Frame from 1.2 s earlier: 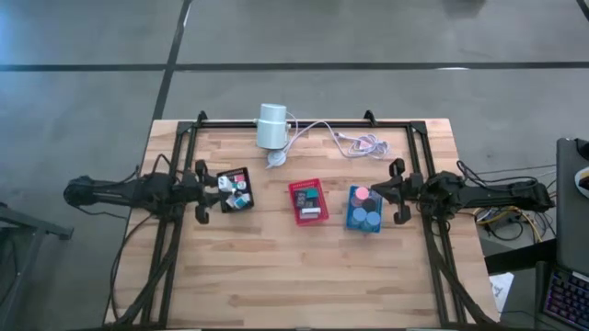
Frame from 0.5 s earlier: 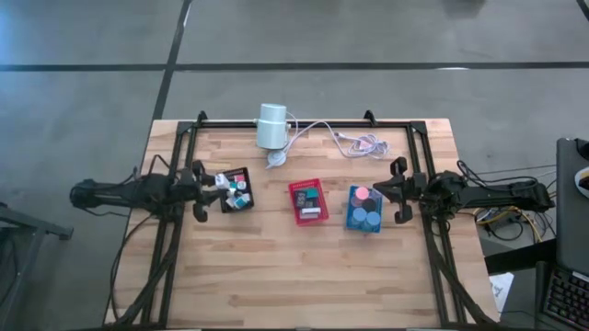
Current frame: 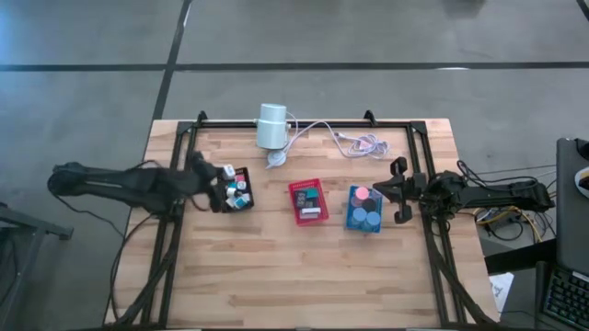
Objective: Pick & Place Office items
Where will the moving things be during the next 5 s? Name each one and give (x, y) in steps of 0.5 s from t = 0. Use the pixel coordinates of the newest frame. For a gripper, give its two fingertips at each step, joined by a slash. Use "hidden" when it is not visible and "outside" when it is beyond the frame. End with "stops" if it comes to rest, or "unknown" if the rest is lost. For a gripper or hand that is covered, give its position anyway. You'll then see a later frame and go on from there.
small white box: (228, 172) (238, 176) (237, 179) stops
robot's left gripper: (229, 170)/(233, 178) (235, 174)/(239, 181) (233, 178)/(237, 185) (232, 174)/(238, 186) (241, 174)/(243, 183) (241, 190)/(241, 190) (235, 192)/(235, 192) stops

